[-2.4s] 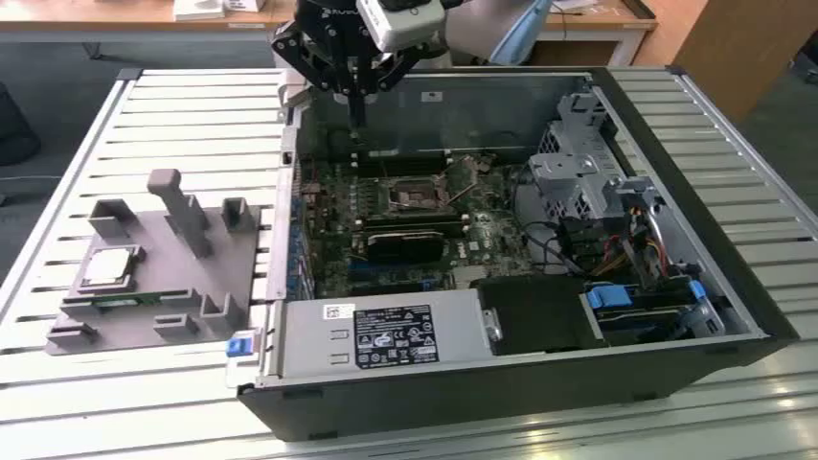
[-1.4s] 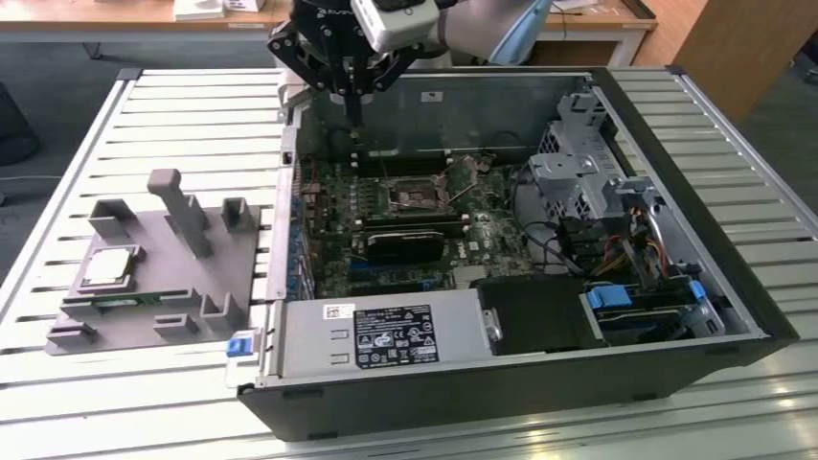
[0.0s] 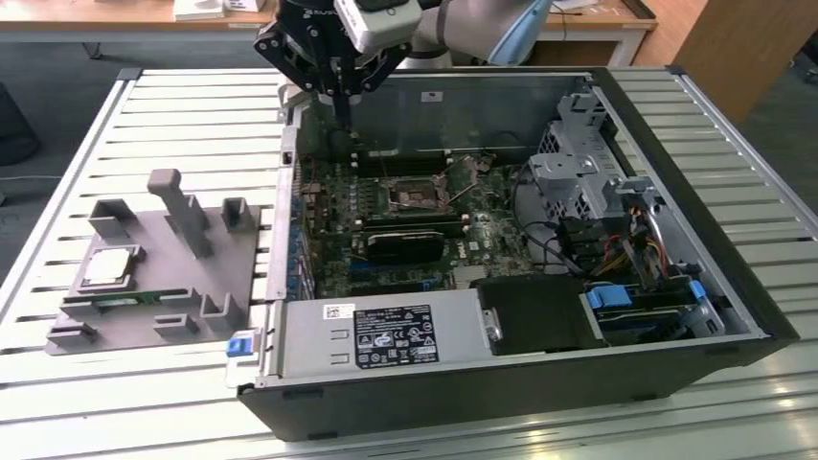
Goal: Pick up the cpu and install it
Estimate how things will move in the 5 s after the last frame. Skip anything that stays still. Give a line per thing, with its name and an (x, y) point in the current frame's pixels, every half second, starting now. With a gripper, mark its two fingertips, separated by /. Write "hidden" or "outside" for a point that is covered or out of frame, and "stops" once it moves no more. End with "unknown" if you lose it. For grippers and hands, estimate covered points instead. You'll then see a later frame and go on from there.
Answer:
gripper: (347, 132)/(346, 132) (343, 132)/(343, 132) (340, 133)/(340, 133) (337, 133)/(336, 133) (335, 134)/(334, 134) (332, 134)/(331, 134) (329, 134)/(328, 134) (327, 135)/(326, 135) (324, 135)/(324, 135) stops

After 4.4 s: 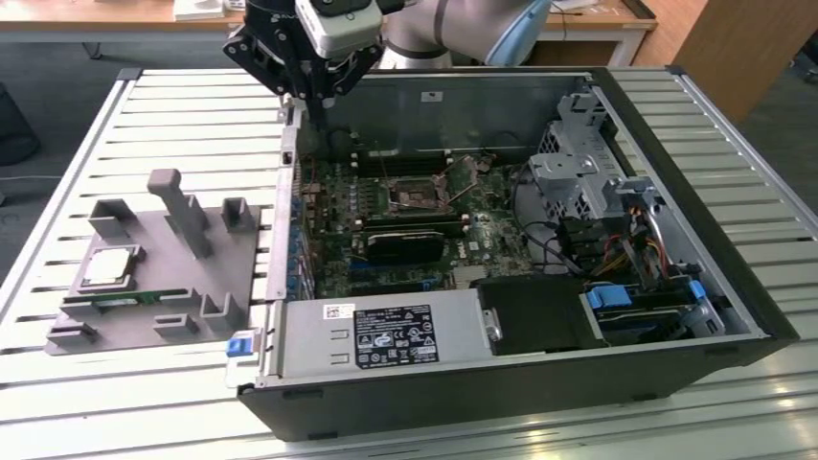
gripper: (322, 135)/(321, 135) (319, 136)/(318, 136) (315, 136)/(315, 136) (313, 137)/(312, 137) (309, 137)/(308, 137) (305, 137)/(305, 137) (302, 138)/(301, 138) (297, 138)/(297, 138) (293, 138)/(292, 138) (288, 139)/(287, 139) (283, 139)/(283, 139)

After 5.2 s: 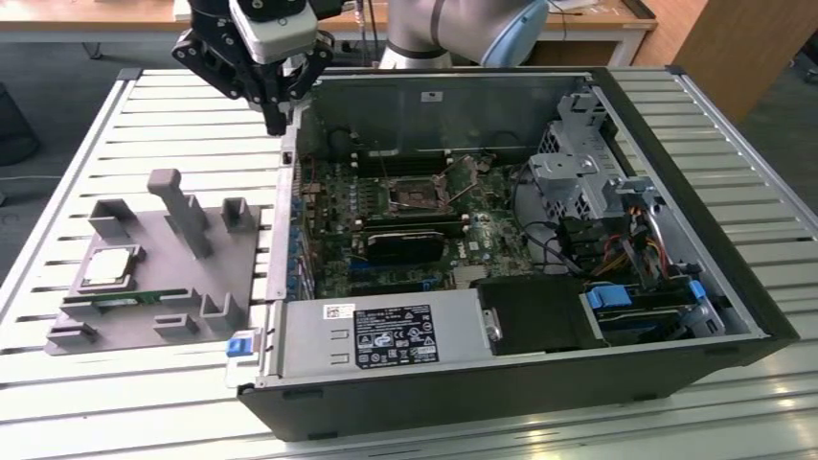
gripper: (282, 139)/(281, 139) (277, 140)/(277, 140) (274, 140)/(273, 140) (271, 140)/(270, 140) (267, 141)/(267, 141) (264, 141)/(263, 141) (259, 142)/(258, 142) (252, 142)/(251, 142) (245, 143)/(245, 143) (240, 143)/(239, 143) (234, 144)/(233, 144)

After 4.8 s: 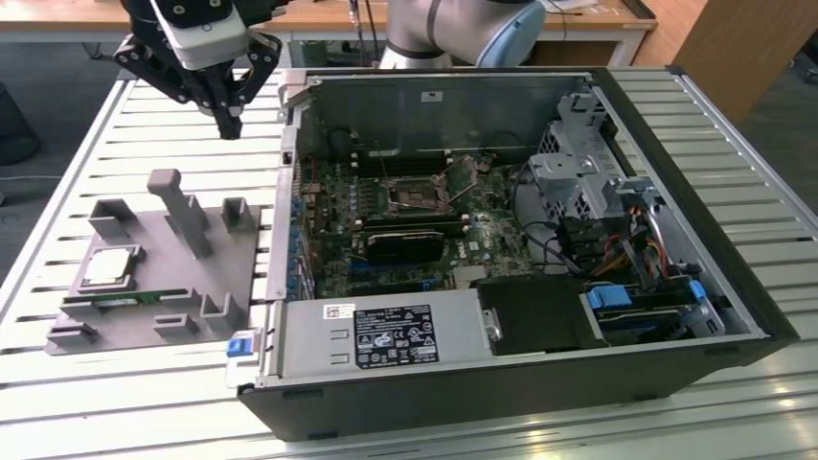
gripper: (236, 144)/(236, 144) (231, 144)/(230, 144) (225, 145)/(225, 145) (220, 145)/(220, 145) (216, 146)/(215, 146) (211, 146)/(211, 146) (207, 146)/(206, 146) (203, 147)/(202, 147) (198, 147)/(197, 147) (191, 148)/(190, 148) (183, 148)/(183, 148)

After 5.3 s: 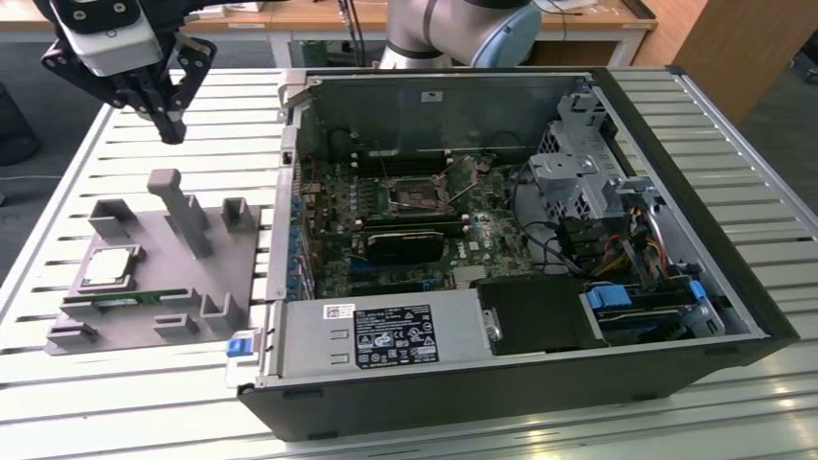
gripper: (180, 148)/(179, 148) (174, 149)/(173, 149) (169, 149)/(168, 149) (163, 150)/(162, 150) (157, 151)/(157, 151) (151, 151)/(150, 151) (141, 152)/(140, 152) (132, 152)/(132, 152) (124, 153)/(124, 153) (119, 153)/(118, 153) (113, 154)/(113, 154)

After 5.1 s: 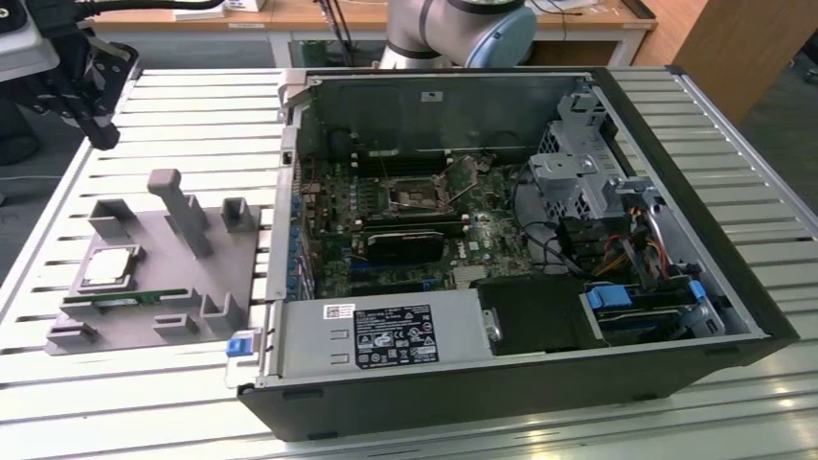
gripper: (112, 154)/(111, 154) (105, 155)/(105, 155) (97, 155)/(96, 155) (80, 156)/(79, 156) (57, 158)/(56, 158) (32, 159)/(31, 159) (8, 161)/(7, 161) outside outside outside outside

